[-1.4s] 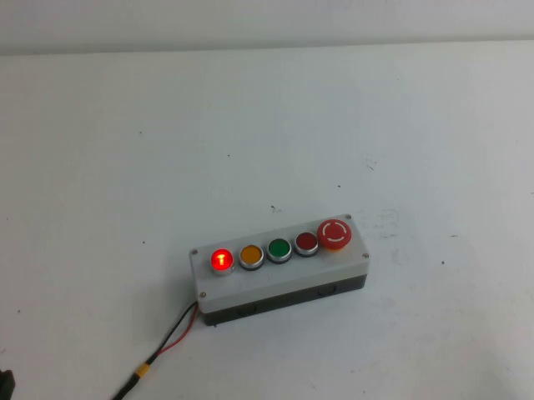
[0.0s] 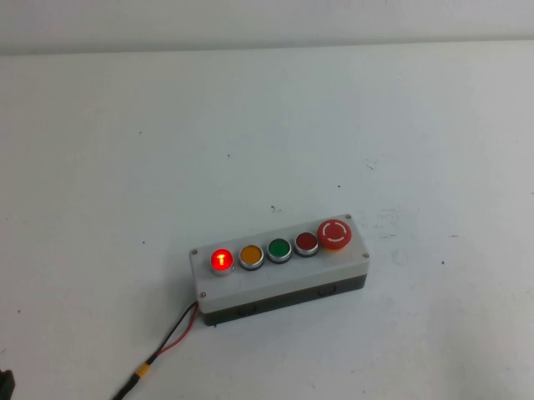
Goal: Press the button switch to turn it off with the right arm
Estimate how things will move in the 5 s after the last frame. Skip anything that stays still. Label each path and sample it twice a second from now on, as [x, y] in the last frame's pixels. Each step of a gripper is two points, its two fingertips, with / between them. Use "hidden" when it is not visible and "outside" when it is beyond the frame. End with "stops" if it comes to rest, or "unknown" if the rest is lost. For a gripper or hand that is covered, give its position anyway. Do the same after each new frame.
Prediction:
robot's right gripper: outside outside [516, 218]/[516, 218] [274, 229]/[274, 229] [222, 245]/[222, 245] [218, 248]/[218, 248] [219, 252]/[219, 252] [221, 232]/[221, 232] [309, 172]/[309, 172] [452, 262]/[452, 262] outside

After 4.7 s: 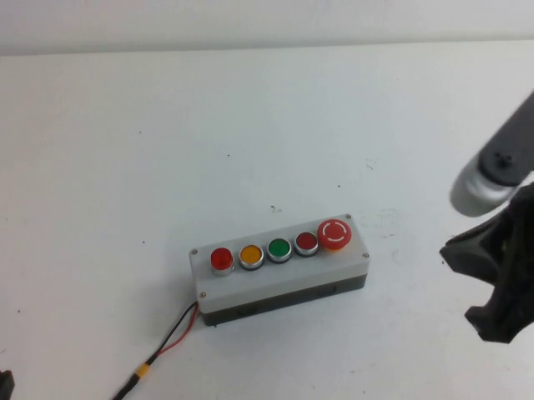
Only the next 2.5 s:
robot's right gripper: [460, 249]/[460, 249] outside outside outside stops

